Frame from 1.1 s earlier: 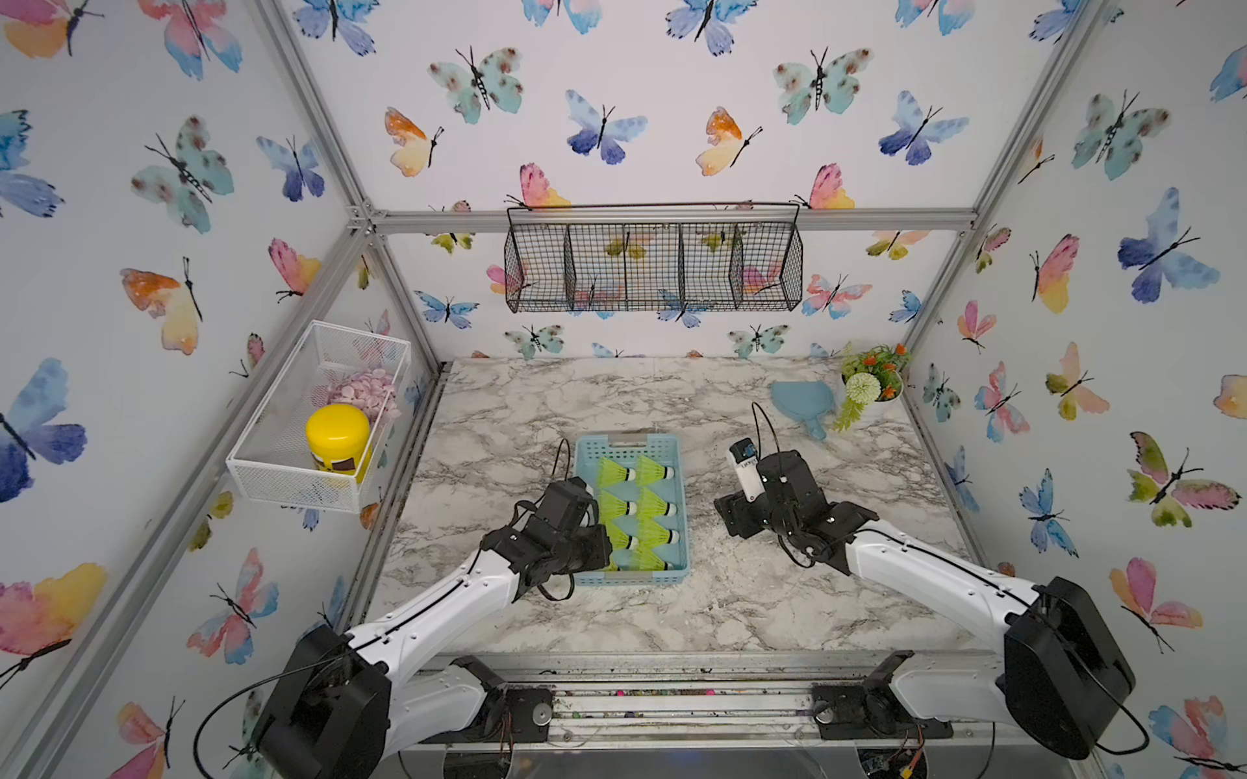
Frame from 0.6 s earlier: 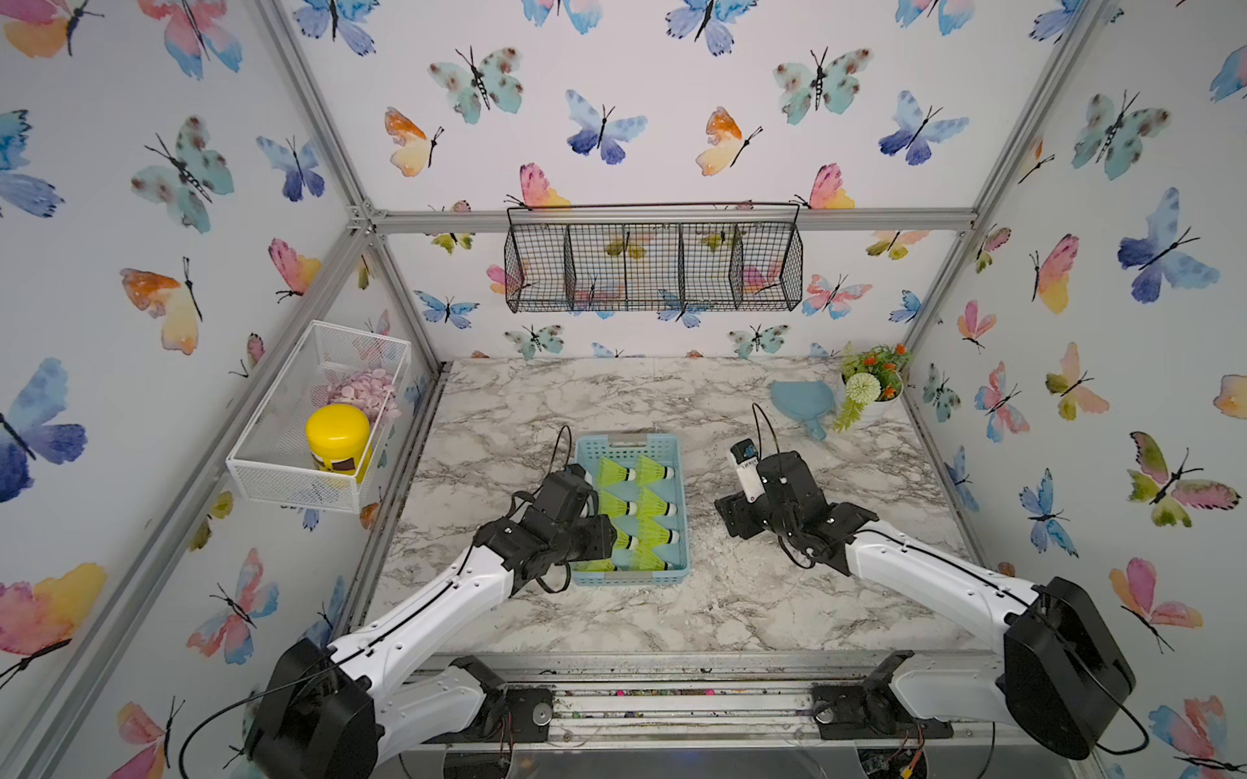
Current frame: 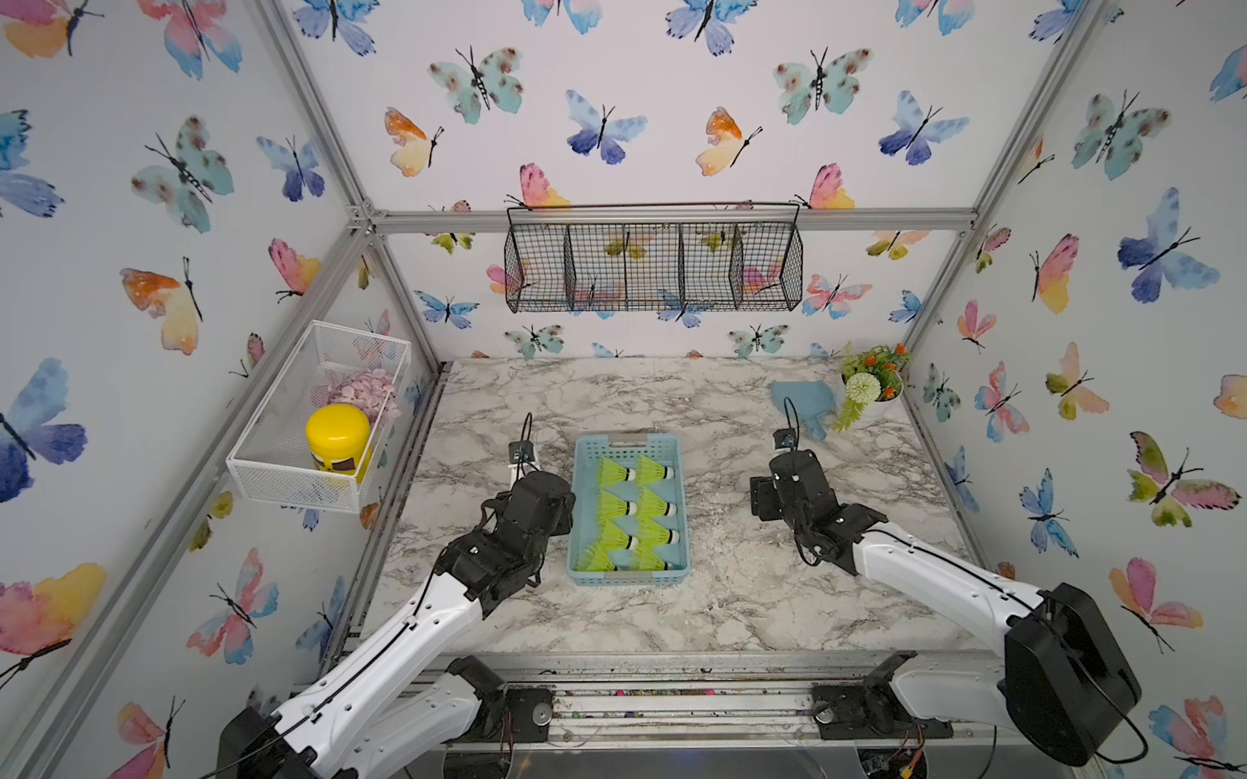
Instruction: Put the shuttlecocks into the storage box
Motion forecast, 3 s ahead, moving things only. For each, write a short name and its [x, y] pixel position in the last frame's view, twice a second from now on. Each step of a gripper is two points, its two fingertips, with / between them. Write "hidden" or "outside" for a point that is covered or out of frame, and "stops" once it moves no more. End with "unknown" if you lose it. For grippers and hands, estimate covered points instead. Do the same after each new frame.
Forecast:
left gripper: [567, 526]/[530, 502] [514, 499]/[450, 514] [491, 489]/[431, 514] [502, 480]/[440, 498] [519, 477]/[457, 489] stops
right gripper: [754, 512]/[752, 481] [813, 460]/[886, 473] [822, 471]/[888, 481] [824, 464]/[887, 476] [815, 469]/[877, 482] stops

